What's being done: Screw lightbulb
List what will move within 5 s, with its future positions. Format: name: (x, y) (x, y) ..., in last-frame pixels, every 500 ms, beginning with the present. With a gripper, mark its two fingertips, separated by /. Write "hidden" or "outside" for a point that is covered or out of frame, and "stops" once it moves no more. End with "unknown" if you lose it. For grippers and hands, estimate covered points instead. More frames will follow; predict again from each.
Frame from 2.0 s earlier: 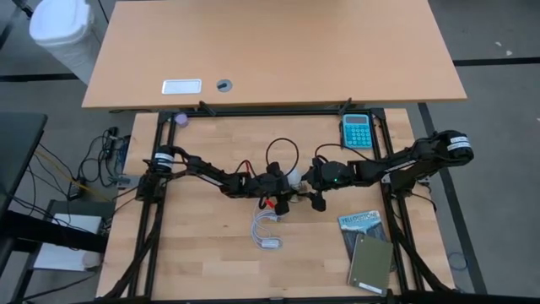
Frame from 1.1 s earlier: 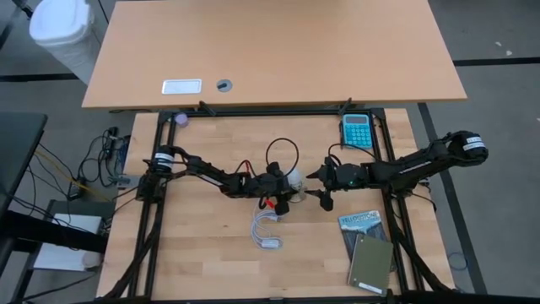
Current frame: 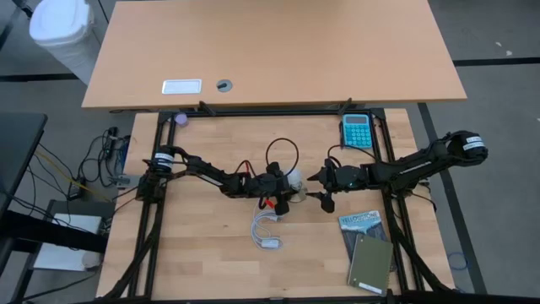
robot's right gripper: (306, 193)/(308, 180) (307, 193)/(308, 180) (307, 193)/(308, 180) (308, 195)/(310, 182) (303, 190)/(306, 176) (294, 189)/(295, 176) (291, 187)/(291, 177) stops

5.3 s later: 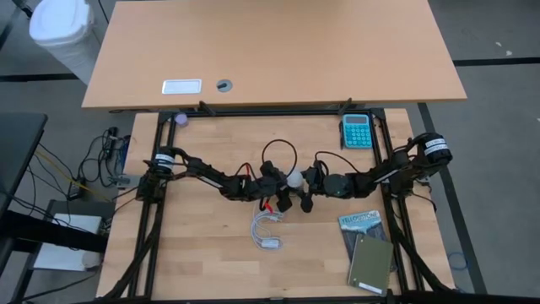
robot's left gripper: (290, 175)/(295, 183) (291, 176)/(295, 184) (292, 177)/(296, 186) (293, 179)/(297, 188) (294, 179)/(297, 188) (294, 179)/(298, 188) (293, 179)/(297, 188) (293, 179)/(297, 188) (293, 180)/(297, 189) (293, 180)/(297, 189) (295, 187)/(297, 197)
robot's right gripper: (288, 190)/(292, 177) (293, 189)/(297, 176) (291, 186)/(293, 173) (290, 183)/(292, 169) (291, 185)/(292, 172) (290, 186)/(291, 172) (290, 189)/(292, 174) (295, 191)/(295, 176) (294, 189)/(295, 175) (297, 191)/(299, 176) (300, 194)/(298, 180)

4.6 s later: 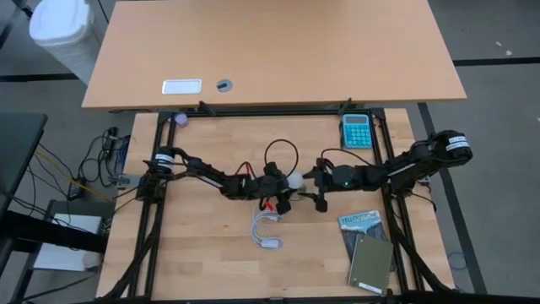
white light bulb: (295, 182) (295, 185) (296, 186) (297, 189) (296, 190) (296, 193) (296, 195) (297, 194) (297, 193) (296, 191) (296, 187)
round lamp socket base: (294, 193) (296, 198) (296, 198) (296, 199) (296, 199) (297, 205) (296, 208) (296, 209) (296, 209) (296, 205) (295, 200)
robot's left gripper: (293, 181)/(297, 190) (295, 187)/(297, 197) (295, 188)/(297, 198) (295, 187)/(297, 197) (295, 187)/(298, 197) (297, 195)/(298, 205) (298, 199)/(297, 208) (298, 199)/(297, 208) (298, 199)/(297, 208) (297, 194)/(297, 204) (295, 186)/(297, 196)
robot's right gripper: (298, 193)/(298, 178) (300, 194)/(298, 180) (299, 198)/(297, 184) (298, 195)/(298, 182) (297, 197)/(296, 183) (301, 199)/(297, 187) (301, 203)/(296, 191) (297, 207)/(291, 194) (296, 203)/(290, 192) (294, 202)/(291, 194) (293, 196)/(292, 187)

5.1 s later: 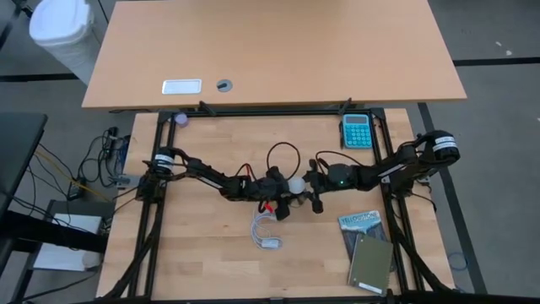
robot's left gripper: (294, 185)/(297, 194) (293, 182)/(297, 191) (292, 181)/(296, 189) (293, 181)/(297, 190) (295, 188)/(298, 198) (297, 196)/(297, 206) (298, 194)/(298, 204) (298, 191)/(299, 201) stops
robot's right gripper: (293, 194)/(292, 185) (292, 191)/(293, 183) (290, 191)/(292, 182) (292, 200)/(293, 181) (300, 201)/(297, 182) (303, 204)/(296, 187) (306, 206)/(299, 188) (306, 208)/(300, 190) (307, 211)/(301, 194) (314, 218)/(307, 200) (305, 200)/(304, 182)

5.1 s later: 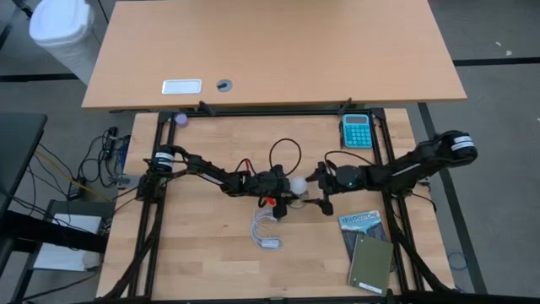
robot's right gripper: (303, 201)/(301, 183) (302, 206)/(299, 188) (308, 209)/(305, 191) (312, 210)/(311, 191) (302, 206)/(299, 188) (306, 215)/(303, 197) (314, 221)/(311, 203) (312, 219)/(312, 201) (312, 217)/(313, 199) (305, 201)/(307, 183) (299, 201)/(298, 183)

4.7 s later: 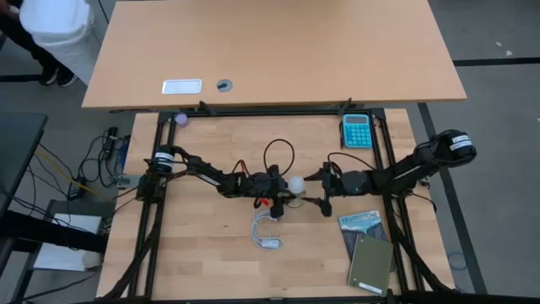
robot's right gripper: (302, 197)/(303, 179) (299, 203)/(298, 185) (306, 219)/(302, 201) (300, 200)/(302, 182) (300, 207)/(299, 189) (301, 203)/(303, 186) (299, 201)/(299, 186) (306, 223)/(302, 208) (301, 200)/(303, 185) (298, 198)/(299, 183) (304, 218)/(302, 204)

